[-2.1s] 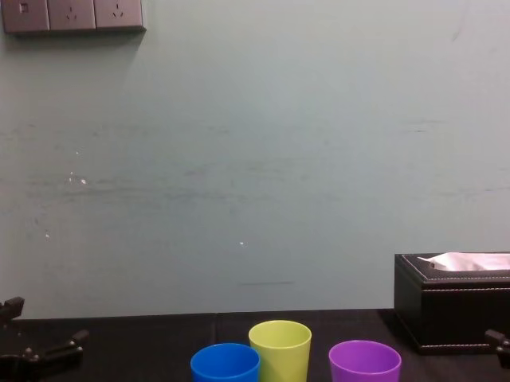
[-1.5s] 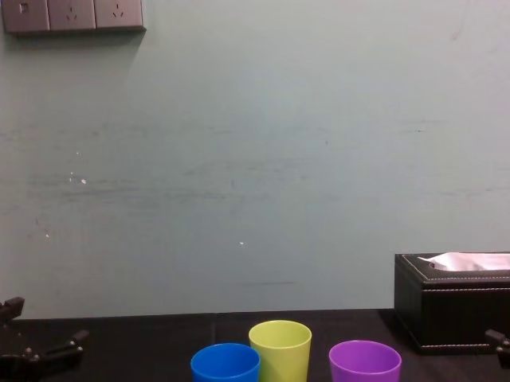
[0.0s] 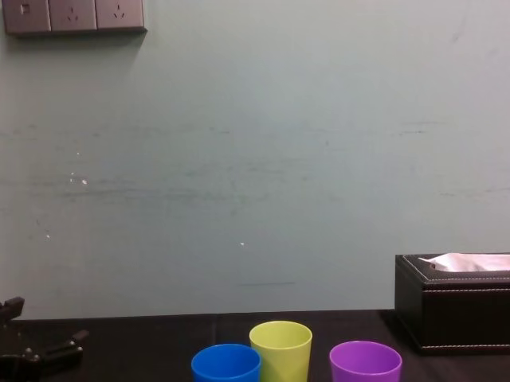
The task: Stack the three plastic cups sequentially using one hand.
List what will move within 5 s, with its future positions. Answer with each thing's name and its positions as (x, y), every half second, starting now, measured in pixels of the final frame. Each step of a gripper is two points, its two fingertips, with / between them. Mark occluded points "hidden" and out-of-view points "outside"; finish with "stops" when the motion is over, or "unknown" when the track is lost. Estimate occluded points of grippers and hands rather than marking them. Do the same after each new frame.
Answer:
right gripper: outside outside outside (333, 380)/(384, 380) (323, 380)/(373, 378) (320, 380)/(371, 379) (323, 380)/(374, 377) (327, 380)/(380, 373) (319, 380)/(372, 376) (313, 380)/(367, 377) (316, 380)/(361, 378)

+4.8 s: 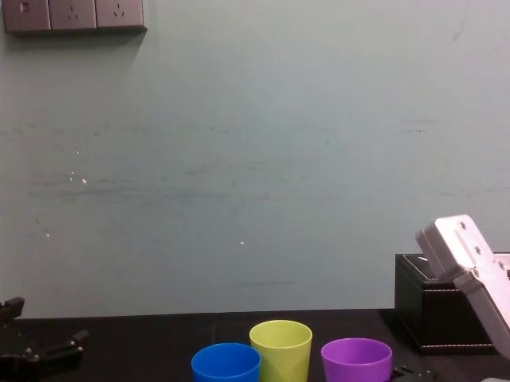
purple plastic cup: (356, 372) (358, 371) (358, 368) (358, 302) (317, 274) (286, 263) (280, 279) (280, 291) (280, 298) (280, 319) (280, 349)
right gripper: (312, 380)/(366, 377) (321, 380)/(353, 380) (321, 380)/(353, 377) (320, 308)/(351, 296) (280, 279)/(312, 268) (250, 269)/(282, 257) (245, 286)/(276, 271) (245, 299)/(276, 283) (245, 308)/(276, 291) (246, 308)/(284, 289) (246, 304)/(296, 280)

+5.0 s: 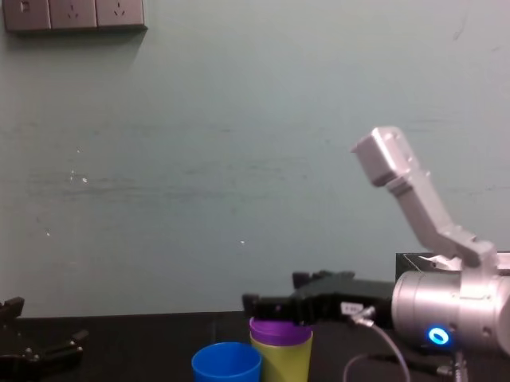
right gripper: (246, 304)/(296, 280) (283, 333)/(336, 304) (305, 358)/(362, 328) (271, 372)/(328, 358) (236, 380)/(294, 380) (207, 380)/(265, 380) (198, 380)/(255, 380) (197, 380)/(253, 380) stops

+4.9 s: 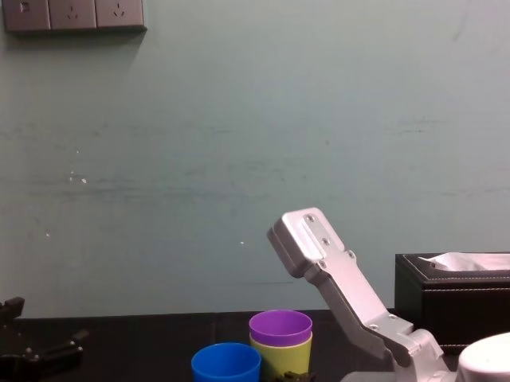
blue plastic cup: (226, 376) (226, 376) (226, 376) (226, 376) (229, 375) (224, 362) (212, 343) (200, 325) (236, 259) (277, 251) (296, 271)
right gripper: (193, 380)/(249, 380) (196, 380)/(252, 380) (196, 380)/(252, 380) (196, 380)/(252, 380) (204, 380)/(243, 380) (202, 376)/(231, 370) (190, 366)/(221, 351) (178, 356)/(211, 332) (215, 282)/(245, 259) (258, 271)/(285, 251) (277, 288)/(304, 269)

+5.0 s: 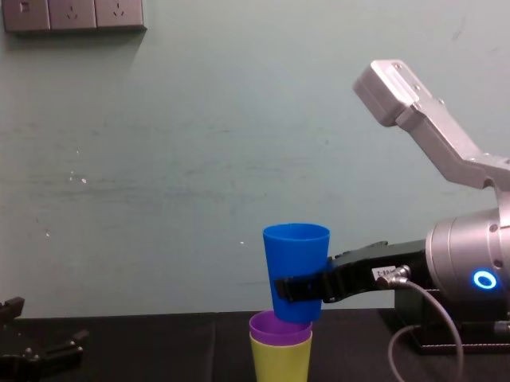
blue plastic cup: (296, 271) (291, 275) (285, 279) (281, 283) (285, 290) (284, 298) (282, 311) (280, 339) stops
right gripper: (277, 288)/(304, 269) (272, 293)/(298, 274) (267, 298)/(292, 279) (262, 301)/(287, 283) (267, 306)/(292, 287) (265, 316)/(291, 296) (262, 324)/(293, 301) (257, 322)/(311, 290) (276, 299)/(333, 273) (345, 293)/(411, 272) (369, 329)/(444, 313)

